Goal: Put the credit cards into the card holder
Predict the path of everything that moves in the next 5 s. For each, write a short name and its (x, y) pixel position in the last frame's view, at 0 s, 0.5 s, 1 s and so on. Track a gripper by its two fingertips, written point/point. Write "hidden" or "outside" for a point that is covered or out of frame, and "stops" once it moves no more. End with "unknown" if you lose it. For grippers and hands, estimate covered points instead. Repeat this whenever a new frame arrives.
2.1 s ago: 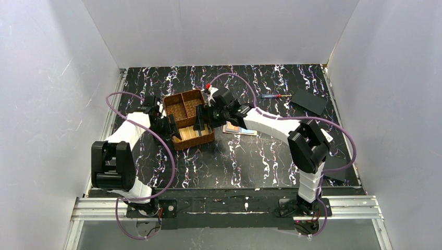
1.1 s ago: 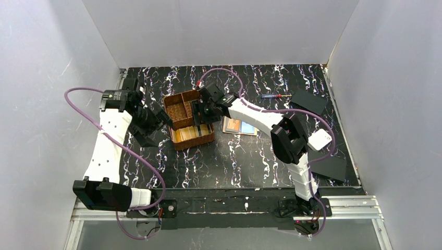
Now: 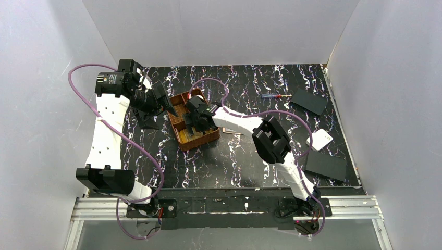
robot's left gripper: (161, 127)/(177, 117) (161, 127)/(178, 117) (164, 136)/(180, 125) (174, 151)/(184, 138) (176, 153)/(185, 138) (175, 151)/(185, 140) (178, 144)/(185, 138) (179, 146)/(184, 142) stops
robot's right gripper: (192, 134)/(208, 128) (204, 128)/(205, 127) (201, 128)/(207, 125) (193, 135)/(209, 127) (200, 131)/(204, 127) (204, 124)/(205, 123) (200, 126)/(212, 117) (204, 124)/(212, 119) (206, 126)/(211, 122) (207, 125)/(210, 123) (213, 116)/(215, 114)

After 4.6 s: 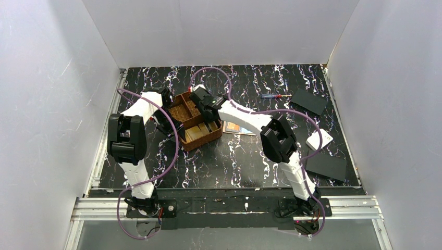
orange credit card: (213, 126) (213, 126) (213, 126) (212, 123) (211, 118) (212, 107) (236, 113) (253, 116) (253, 113) (250, 99) (252, 91)
robot's left gripper: (180, 146)/(184, 144) (181, 146)/(184, 143) (181, 146)/(184, 144) (182, 145)/(184, 144) (176, 146)/(178, 146) (164, 140)/(174, 134) (177, 123)/(190, 112) (223, 115)/(235, 110) (240, 115)/(250, 110) (242, 105)/(249, 97) (246, 94)/(248, 91)
robot's right gripper: (212, 117)/(214, 115) (214, 116)/(214, 115) (212, 119)/(214, 118) (214, 118)/(214, 118) (207, 110)/(207, 110) (216, 100)/(216, 100) (246, 109)/(246, 109) (258, 109)/(258, 109) (254, 105)/(254, 105) (256, 87)/(256, 87) (256, 84)/(256, 84)

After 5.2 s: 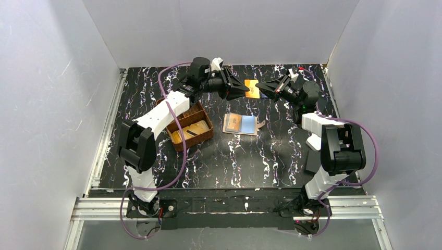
orange credit card: (252, 88) (243, 106) (236, 121) (237, 123) (237, 124) (237, 124) (239, 123) (241, 121) (242, 121) (244, 122) (246, 124)
robot's left gripper: (246, 93)/(248, 91) (239, 99)/(239, 99) (233, 124)/(233, 124) (235, 126)/(235, 126) (235, 125)/(235, 125) (235, 127)/(235, 127) (237, 124)/(237, 124) (240, 122)/(240, 122) (240, 123)/(240, 123) (243, 126)/(243, 126) (242, 127)/(246, 125)
robot's right gripper: (256, 84)/(256, 84) (252, 85)/(256, 91) (251, 119)/(251, 119) (253, 123)/(253, 123) (253, 124)/(253, 124) (253, 124)/(253, 124) (253, 124)/(253, 124) (253, 124)/(253, 124) (256, 121)/(258, 122) stops

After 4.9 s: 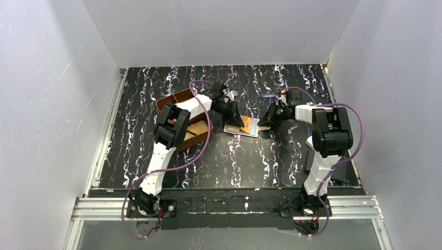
robot's left gripper: (244, 126)/(244, 126) (242, 128)/(248, 125) (245, 128)/(253, 127) (245, 128)/(253, 128) (242, 125)/(254, 123) (246, 123)/(250, 122) (245, 127)/(246, 127) stops

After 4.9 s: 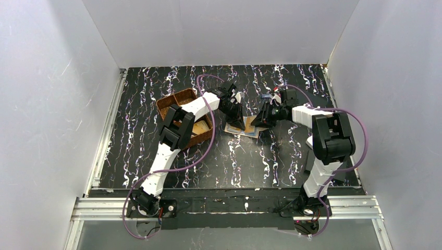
brown woven basket: (184, 120) (184, 120) (185, 120) (186, 120) (186, 120) (186, 120) (186, 120) (187, 120) (188, 119) (190, 118) (194, 117)
orange credit card: (250, 124) (247, 123) (238, 123) stops
robot's left gripper: (244, 129)/(244, 129) (243, 129)/(244, 129) (232, 122)/(234, 121) (219, 115)/(222, 114) (188, 120)/(198, 116) (185, 130)/(196, 125) (190, 134)/(192, 133) (187, 138)/(189, 138) (187, 140)/(188, 140) (187, 141)/(188, 141) (185, 136)/(187, 135)
robot's right gripper: (251, 123)/(254, 125) (247, 122)/(250, 124) (242, 121)/(245, 123) (236, 121)/(240, 123) (222, 112)/(231, 115) (195, 104)/(203, 106) (200, 116)/(205, 117) (194, 123)/(203, 122) (190, 127)/(202, 123) (192, 129)/(205, 123) (195, 130)/(210, 122)

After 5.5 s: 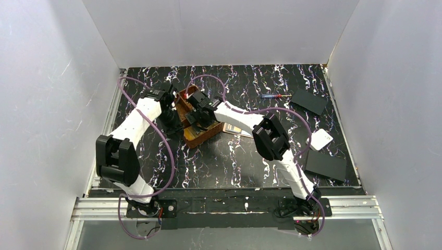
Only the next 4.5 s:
robot's left gripper: (180, 141)/(182, 140) (176, 145)/(179, 144) (176, 147)/(179, 146) (179, 147)/(182, 146) (178, 149)/(181, 148) (178, 151)/(181, 149) (178, 152)/(181, 151) stops
robot's right gripper: (199, 132)/(213, 122) (201, 127)/(205, 125) (191, 135)/(201, 132) (192, 135)/(206, 128) (188, 137)/(202, 128) (193, 131)/(195, 130) (200, 126)/(206, 124) (201, 125)/(213, 117) (209, 123)/(215, 118) (212, 117)/(216, 114)

